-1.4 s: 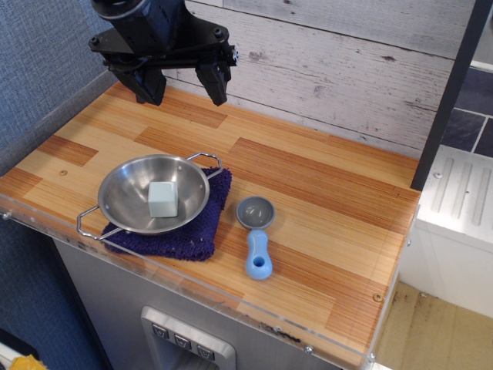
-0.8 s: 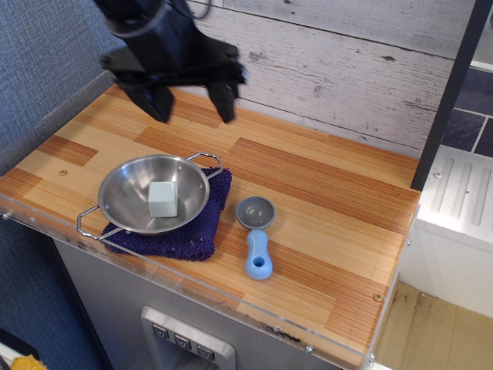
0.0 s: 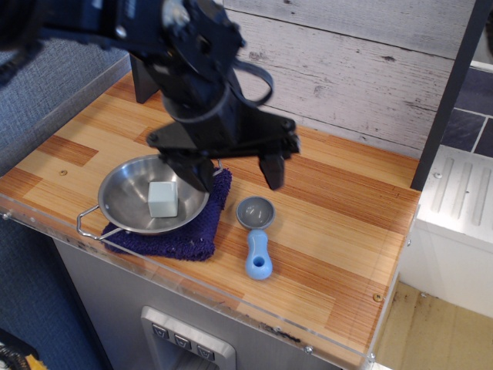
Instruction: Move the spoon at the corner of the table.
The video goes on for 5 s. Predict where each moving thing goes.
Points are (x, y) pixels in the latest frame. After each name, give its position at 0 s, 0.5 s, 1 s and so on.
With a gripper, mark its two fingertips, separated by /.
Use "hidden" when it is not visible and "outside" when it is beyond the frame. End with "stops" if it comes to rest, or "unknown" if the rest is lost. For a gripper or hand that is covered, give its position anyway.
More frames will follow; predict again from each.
gray spoon with blue handle: (257, 237) (257, 237) (257, 237) (257, 237) (257, 237) (266, 209) (265, 126) (231, 77) (195, 76) (164, 86) (156, 103)
black robot gripper: (207, 192)/(276, 190) (221, 229)/(289, 226) (223, 257)/(287, 253) (235, 267)/(283, 265) (243, 267)/(276, 265) (253, 239)/(286, 239) (252, 154)/(284, 153) (218, 103)/(248, 102) (182, 99)/(210, 99) (150, 108)/(177, 108) (143, 123)/(168, 122)

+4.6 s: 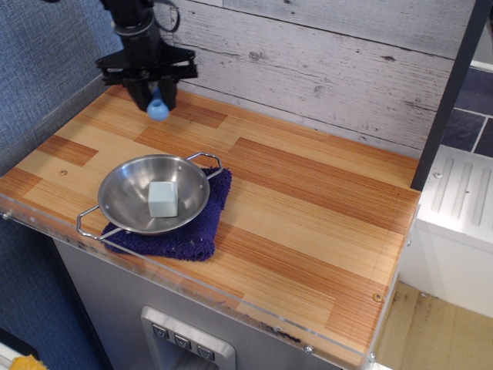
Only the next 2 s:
gray spoon with blue handle: (158, 89) (156, 103) (156, 104) stops
black robot gripper: (144, 110)/(170, 109) (140, 120)/(168, 118) (130, 103)/(166, 100) (119, 86)/(164, 81) (109, 69)/(163, 62)

